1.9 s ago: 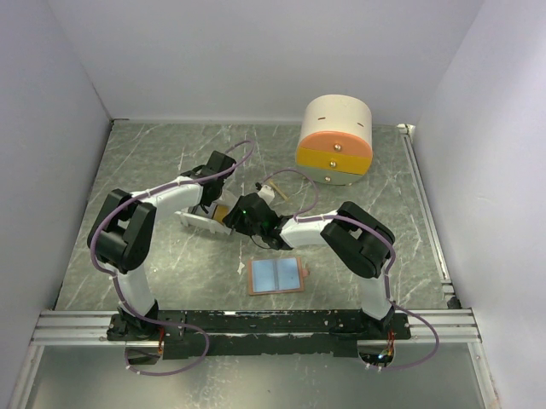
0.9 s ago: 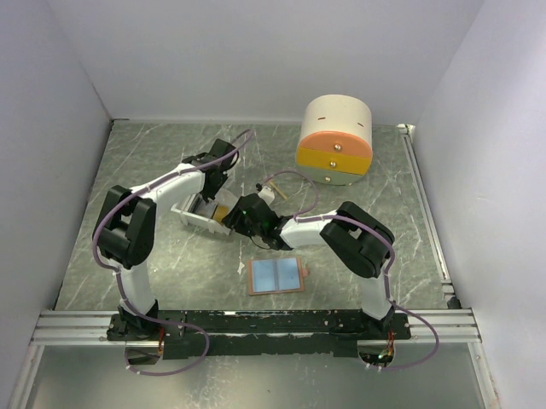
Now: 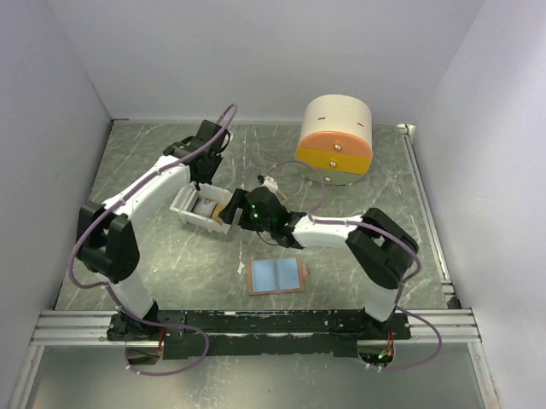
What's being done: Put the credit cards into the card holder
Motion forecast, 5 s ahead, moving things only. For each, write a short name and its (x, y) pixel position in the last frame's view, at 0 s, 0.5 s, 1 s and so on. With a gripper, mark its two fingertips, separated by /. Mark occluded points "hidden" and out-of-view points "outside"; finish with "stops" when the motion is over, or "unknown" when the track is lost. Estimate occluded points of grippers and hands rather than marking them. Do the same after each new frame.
grey card with black stripe: (203, 204) (204, 198) (229, 222) (256, 249) (264, 262) (268, 272) (270, 275) (271, 276) stops
robot's left gripper: (200, 176)/(200, 176) (203, 177)/(203, 177) (232, 207)/(232, 207) (258, 237)/(258, 237) (265, 253)/(265, 253) (265, 258)/(265, 258) (270, 262)/(270, 262) (270, 263)/(270, 263) (271, 263)/(271, 263) (272, 261)/(272, 261) (275, 259)/(275, 259)
robot's right gripper: (220, 214)/(242, 220) (243, 224)/(265, 223) (284, 244)/(296, 243) (293, 260)/(303, 259) (297, 268)/(304, 267) (297, 270)/(303, 269) stops

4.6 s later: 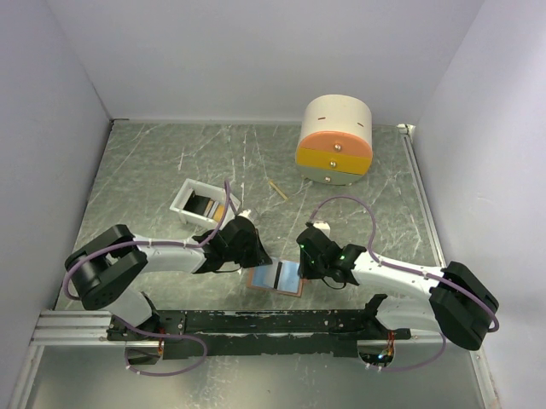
robot's left gripper: (271, 261)/(271, 261) (276, 261)/(276, 261) (275, 263)/(276, 262) (268, 263)/(279, 261) (269, 268)/(281, 266) (273, 268)/(285, 267) (266, 269)/(280, 268) (268, 270)/(279, 269) (275, 272)/(284, 271) (277, 271)/(285, 270) (274, 261)/(286, 261)

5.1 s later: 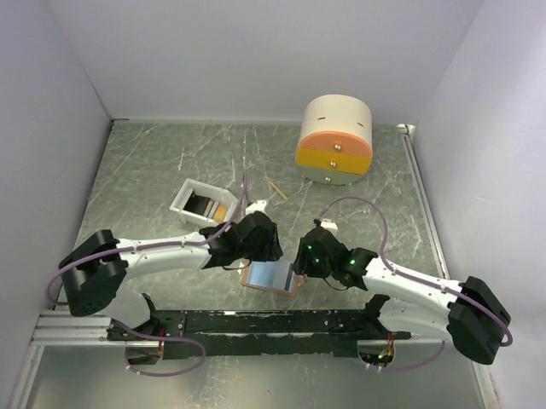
robot's left gripper: (268, 251)/(281, 251) (212, 197)/(234, 200) (200, 198)/(222, 207) (197, 198)/(217, 209) (191, 194)/(211, 205) (185, 187)/(204, 198) (180, 185)/(197, 194) (175, 183)/(193, 191) (175, 185)/(189, 191) (181, 188)/(188, 191) (188, 190)/(191, 191)
robot's right gripper: (293, 267)/(306, 268) (288, 261)/(310, 262) (284, 255)/(310, 256) (282, 253)/(308, 254) (283, 251)/(309, 252) (283, 252)/(309, 253) (277, 249)/(303, 250) (244, 223)/(261, 225) (228, 205)/(241, 208) (223, 206)/(232, 208) (227, 210)/(233, 213)

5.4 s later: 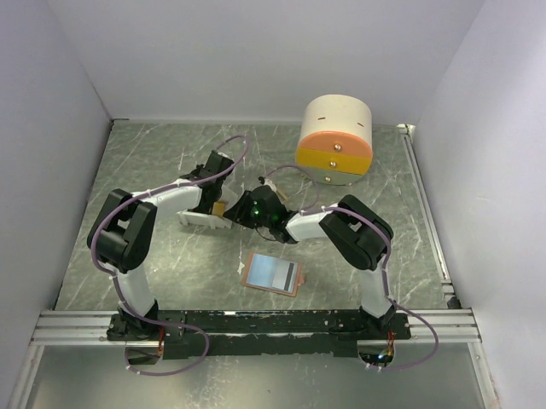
orange card with black stripe: hidden hidden hidden hidden hidden hidden hidden hidden (212, 200) (241, 219) (248, 232)
robot's left gripper: (190, 190)/(194, 192) (189, 190)/(194, 193) (186, 192)/(193, 195) (187, 192)/(192, 194) (189, 192)/(192, 193) (192, 191)/(193, 192) (197, 189)/(197, 189) (200, 187)/(200, 187) (218, 182)/(218, 182) (244, 204)/(244, 204) (248, 214)/(248, 214)
robot's right gripper: (225, 216)/(232, 219) (226, 217)/(232, 220) (226, 217)/(232, 220) (227, 216)/(233, 219) (227, 216)/(233, 219) (227, 218)/(233, 221) (227, 218)/(233, 221) (229, 208)/(245, 214) (243, 212)/(254, 212) (258, 219)/(265, 218) (260, 218)/(261, 218)

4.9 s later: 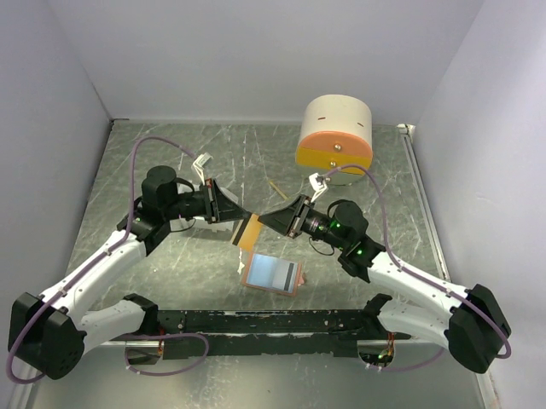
orange card with black stripe: (247, 232) (255, 237) (270, 246) (281, 254) (281, 262) (285, 265) (288, 265) (288, 264) (288, 264) (287, 265) (284, 267)
robot's left gripper: (248, 214)/(248, 214) (243, 216)/(248, 215) (238, 225)/(238, 225) (247, 255)/(247, 255) (251, 268)/(251, 268) (251, 274)/(251, 274) (254, 277)/(255, 278) (268, 276)/(269, 276) (259, 270)/(260, 270) (255, 269)/(256, 269) (241, 268)/(246, 269)
robot's right gripper: (259, 218)/(261, 217) (263, 221)/(264, 221) (282, 236)/(283, 236) (290, 245)/(291, 245) (288, 249)/(289, 250) (293, 254)/(294, 254) (296, 251)/(297, 251) (296, 251)/(297, 251) (296, 251)/(298, 251) (295, 252)/(296, 252) (291, 253)/(292, 253)

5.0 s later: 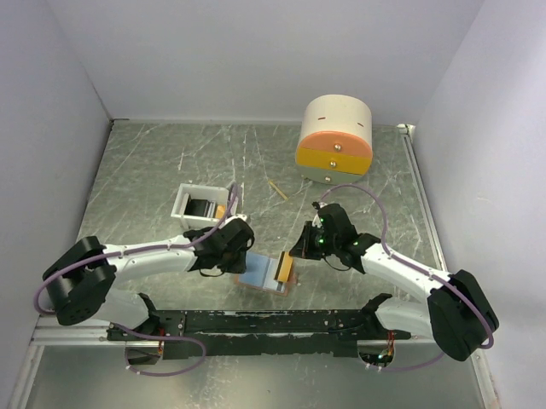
brown card holder with blue sleeves: (264, 273) (265, 273) (267, 274) (273, 275) (276, 275) (278, 275) stops
grey card with black stripe: (276, 276) (277, 276) (279, 277) (285, 278) (288, 277) (290, 277) (290, 277) stops
robot's left gripper: (241, 268)/(245, 268) (236, 269)/(236, 269) (238, 274)/(238, 274) (243, 275)/(243, 275) (247, 278)/(247, 278) (248, 279)/(248, 279) (249, 279)/(249, 279) (250, 279)/(250, 279) stops
robot's right gripper: (290, 253)/(291, 253) (285, 249)/(286, 249) (282, 254)/(282, 254) (284, 253)/(285, 253) (289, 256)/(290, 257) (290, 260)/(291, 260) (292, 261)/(293, 261) (288, 263)/(289, 263) (285, 257)/(295, 259) (288, 262)/(298, 266) (276, 269)/(287, 272)

